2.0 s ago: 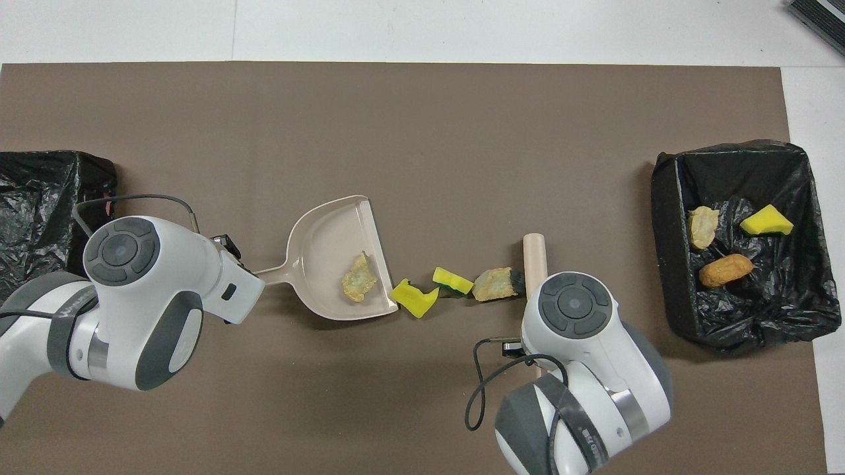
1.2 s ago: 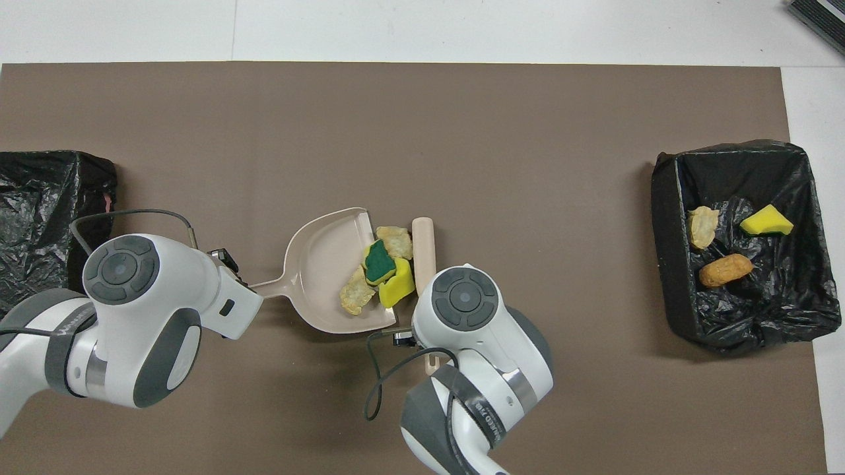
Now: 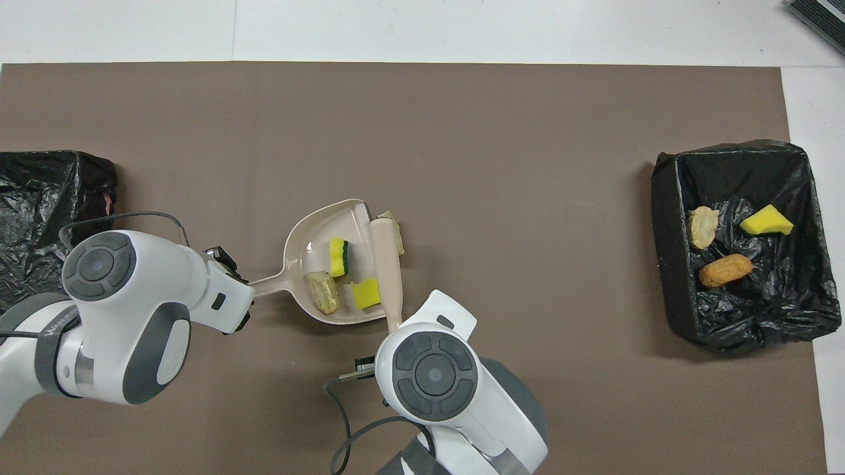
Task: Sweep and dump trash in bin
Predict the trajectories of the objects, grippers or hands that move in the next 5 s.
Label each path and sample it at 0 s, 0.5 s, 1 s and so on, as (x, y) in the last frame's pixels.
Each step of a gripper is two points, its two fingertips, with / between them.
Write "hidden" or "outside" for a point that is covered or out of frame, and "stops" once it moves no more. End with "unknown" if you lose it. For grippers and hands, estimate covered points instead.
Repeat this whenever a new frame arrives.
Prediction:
beige dustpan: (329, 264) (325, 256) (326, 260) (324, 260) (320, 259) (315, 255) (292, 240) (226, 213) (92, 183) (8, 202) (3, 248)
beige hand brush: (392, 303) (406, 305) (452, 270) (403, 274) (380, 290) (379, 288) (386, 276) (395, 310) (395, 378) (387, 382) (388, 378)
pale yellowish food scrap: (321, 292) (317, 285) (318, 289) (316, 289) (312, 288) (309, 285) (290, 270) (227, 245) (94, 220) (3, 224) hidden
yellow sponge piece: (366, 293) (367, 281) (368, 286) (358, 294) (346, 296) (339, 293) (325, 276) (265, 244) (128, 203) (21, 211) (2, 253)
yellow and green sponge piece: (338, 257) (332, 249) (333, 253) (332, 253) (324, 252) (319, 249) (295, 235) (226, 208) (88, 180) (1, 185) hidden
ridged bread piece: (389, 235) (378, 230) (381, 235) (361, 241) (343, 247) (337, 244) (322, 232) (254, 201) (110, 162) (15, 160) hidden
robot's left gripper: (247, 300)/(242, 283) (243, 297)/(237, 281) (243, 298)/(238, 281) (241, 298)/(235, 281) (238, 297)/(233, 280) (227, 292)/(221, 276) (211, 287)/(204, 271) (126, 274)/(115, 260) outside outside outside
robot's right gripper: (409, 356)/(393, 359) (424, 360)/(408, 363) (469, 312)/(456, 316) (423, 299)/(411, 305) (399, 324)/(386, 330) (403, 314)/(390, 320) (412, 321)/(398, 326) (416, 369)/(401, 371) (394, 430)/(379, 431) (395, 424)/(381, 424) (398, 421)/(379, 421)

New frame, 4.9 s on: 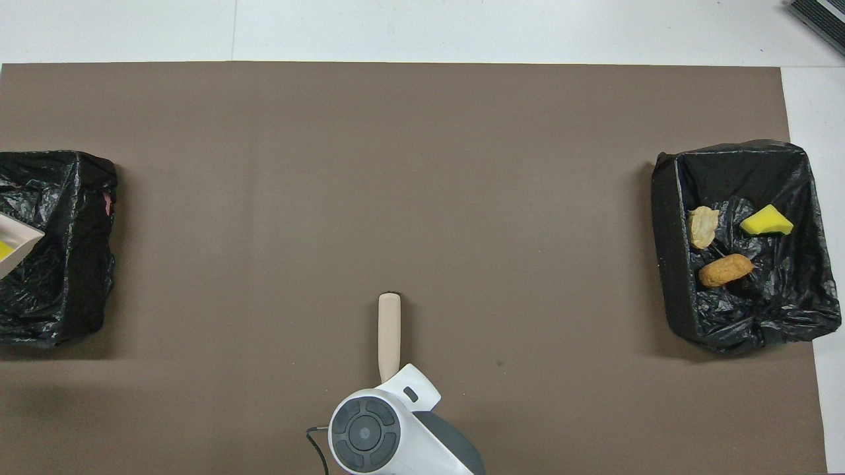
beige dustpan: (3, 244) (3, 268) (3, 295) hidden hidden hidden (132, 140) (282, 145) (385, 170) (398, 185) (400, 188)
yellow sponge piece: (1, 249) (4, 273) (37, 268) (41, 286) (42, 294) stops
yellow and green sponge piece: hidden hidden (15, 226) (8, 240) (5, 240) stops
robot's left gripper: outside outside outside outside outside outside (54, 216)/(32, 202) (267, 214)/(246, 210) (374, 236)/(355, 234) (393, 259)/(376, 257) (393, 247)/(344, 247)
robot's right gripper: (397, 422)/(381, 421) (419, 395)/(371, 392) (506, 335)/(447, 323) (615, 295)/(551, 282) (627, 281)/(561, 266) (695, 236)/(623, 224) (744, 209)/(671, 200) (770, 203)/(697, 195) (777, 202)/(704, 193) (770, 200)/(697, 193) (768, 201)/(695, 194)

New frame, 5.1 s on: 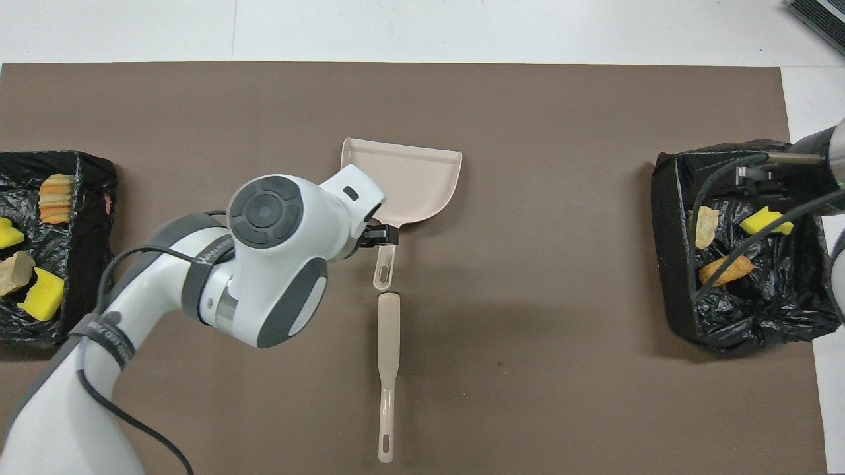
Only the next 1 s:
robot's left gripper: (384, 239)/(333, 241) (251, 222)/(194, 218) (136, 230)/(68, 223)

